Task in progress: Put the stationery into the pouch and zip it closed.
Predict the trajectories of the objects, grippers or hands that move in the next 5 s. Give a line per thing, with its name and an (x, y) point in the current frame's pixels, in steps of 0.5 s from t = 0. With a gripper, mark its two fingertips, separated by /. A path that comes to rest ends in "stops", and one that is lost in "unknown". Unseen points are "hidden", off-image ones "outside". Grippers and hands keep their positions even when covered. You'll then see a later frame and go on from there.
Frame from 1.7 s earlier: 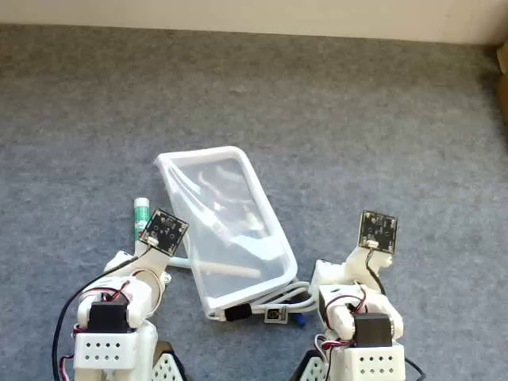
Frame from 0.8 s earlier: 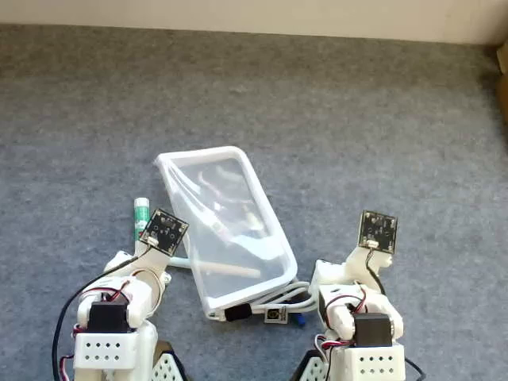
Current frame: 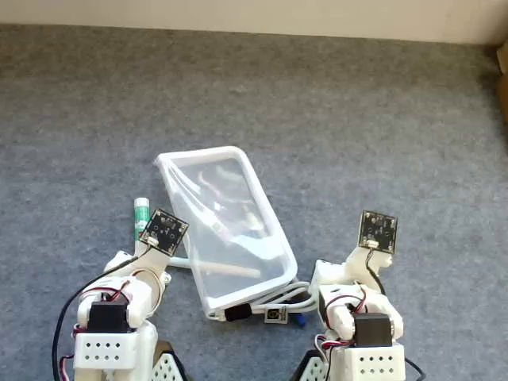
translucent zip pouch: (228, 230) (228, 230) (228, 230) (228, 230) (228, 230) (228, 230) (228, 230) (228, 230) (228, 230) (224, 218) (222, 208)
left gripper: (132, 259)/(139, 262) (132, 259)/(139, 262) (132, 259)/(139, 262) (131, 258)/(138, 261) (126, 253)/(134, 256) (122, 250)/(130, 252) (118, 247)/(126, 249) (114, 244)/(123, 246) (103, 242)/(113, 243) stops
right gripper: (348, 267)/(356, 268) (348, 267)/(356, 268) (348, 267)/(356, 268) (348, 267)/(356, 268) (348, 267)/(356, 268) (340, 267)/(348, 268) (322, 269)/(330, 267) (304, 271)/(312, 266) (269, 296)/(277, 287) (247, 300)/(265, 280) (235, 295)/(259, 269)

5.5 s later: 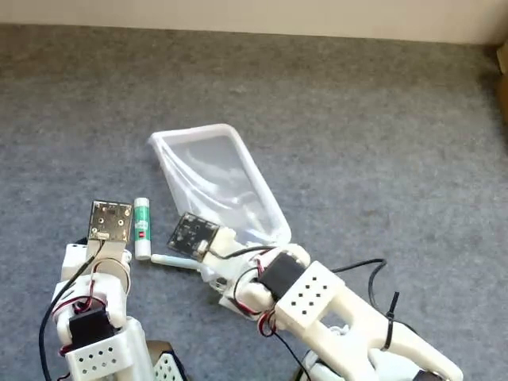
translucent zip pouch: (221, 203) (221, 203) (221, 203) (221, 203) (221, 203) (216, 199) (214, 192) (217, 185) (220, 184) (219, 181) (214, 175)
left gripper: (100, 241)/(110, 242) (100, 241)/(110, 242) (100, 241)/(110, 242) (100, 241)/(110, 242) (100, 241)/(110, 242) (101, 241)/(113, 242) (106, 239)/(141, 240) (116, 235)/(180, 238) (136, 233)/(203, 243) (147, 230)/(208, 243) (148, 227)/(192, 231)
right gripper: (227, 291)/(250, 261) (226, 296)/(247, 265) (228, 298)/(248, 268) (231, 299)/(250, 272) (235, 299)/(246, 284) (227, 292)/(233, 284) (223, 275)/(230, 268) (229, 255)/(236, 249) (236, 246)/(244, 240) stops

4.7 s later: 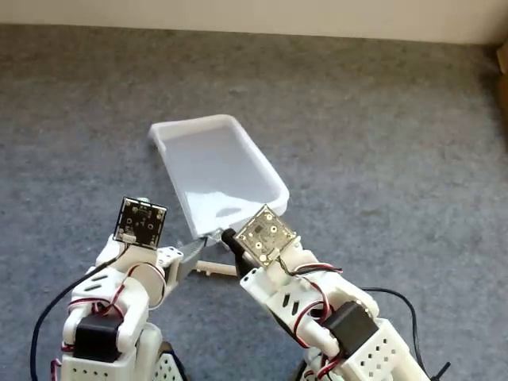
translucent zip pouch: (218, 177) (214, 174) (223, 176) (215, 174) (207, 172) (202, 171) (210, 175) (204, 181) (175, 184) (143, 187) (116, 188)
left gripper: (146, 227)/(206, 237) (150, 226)/(183, 229) (152, 223)/(163, 225) (145, 222)/(155, 223) (139, 220)/(148, 221) (132, 218)/(147, 219) (127, 218)/(174, 218) (132, 218)/(143, 218) (112, 221)/(122, 220) (88, 225)/(97, 223) (65, 227)/(73, 224)
right gripper: (236, 248)/(243, 241) (239, 248)/(246, 242) (252, 244)/(260, 239) (262, 240)/(270, 234) (272, 235)/(280, 229) (277, 235)/(287, 228) (264, 250)/(280, 239) (266, 250)/(282, 241) (261, 248)/(274, 240) (259, 247)/(285, 229) (253, 246)/(301, 211)

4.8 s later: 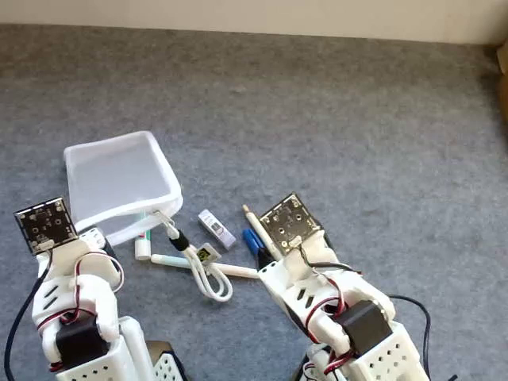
translucent zip pouch: (121, 187) (109, 189) (96, 191) (84, 193) (78, 195) (73, 196) (74, 197) (96, 194) (125, 190) (143, 173) (148, 157)
lavender eraser: (217, 229) hidden hidden hidden hidden hidden hidden hidden hidden (247, 194) (247, 190)
left gripper: (70, 230)/(78, 227) (57, 223)/(65, 219) (44, 216)/(52, 212) (33, 211)/(40, 206) (27, 214)/(35, 209) (23, 217)/(30, 212) (24, 218)/(31, 213) (43, 211)/(50, 206) (66, 201)/(75, 198) (76, 183)/(85, 180) (90, 155)/(98, 152)
right gripper: (260, 248)/(310, 214) (243, 242)/(288, 207) (225, 237)/(267, 200) (211, 232)/(248, 196) (209, 231)/(240, 206) (208, 231)/(229, 217) (208, 227)/(222, 218) (215, 221)/(229, 211) (223, 214)/(237, 205) (233, 191)/(252, 183) (233, 187)/(252, 180)

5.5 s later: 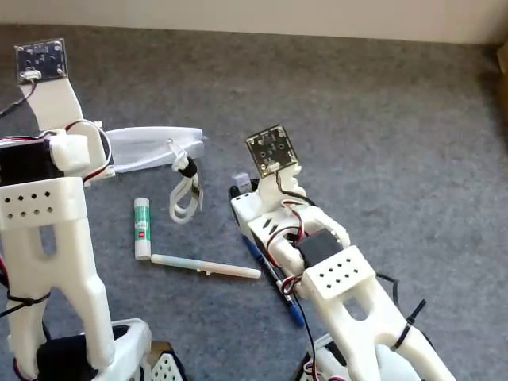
lavender eraser: (247, 190) (220, 156) (173, 130) (143, 127) (130, 133) (130, 133) hidden hidden hidden hidden hidden
right gripper: (233, 187)/(252, 180) (206, 154)/(227, 145) (157, 131)/(182, 118) (125, 126)/(150, 112) (112, 130)/(132, 116) (112, 129)/(132, 115) (119, 123)/(141, 100) (133, 137)/(154, 112) (148, 157)/(168, 131) (166, 177)/(186, 151) (196, 201)/(219, 177)

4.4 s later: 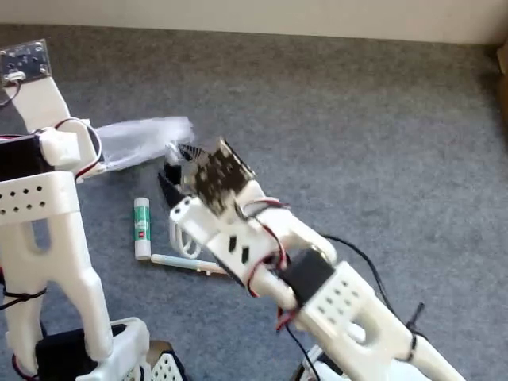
beige pen: hidden hidden hidden hidden (273, 250) (273, 250) (274, 248) (273, 243) (268, 230) (260, 219) (241, 213)
right gripper: (160, 172)/(179, 145) (190, 196)/(212, 172) (220, 220)/(245, 198) (241, 233)/(267, 214) (247, 228)/(267, 216) (251, 223)/(262, 217) (251, 218)/(261, 212) (249, 208)/(260, 202) (247, 190)/(259, 185) (241, 176)/(255, 170) (221, 176)/(237, 169)

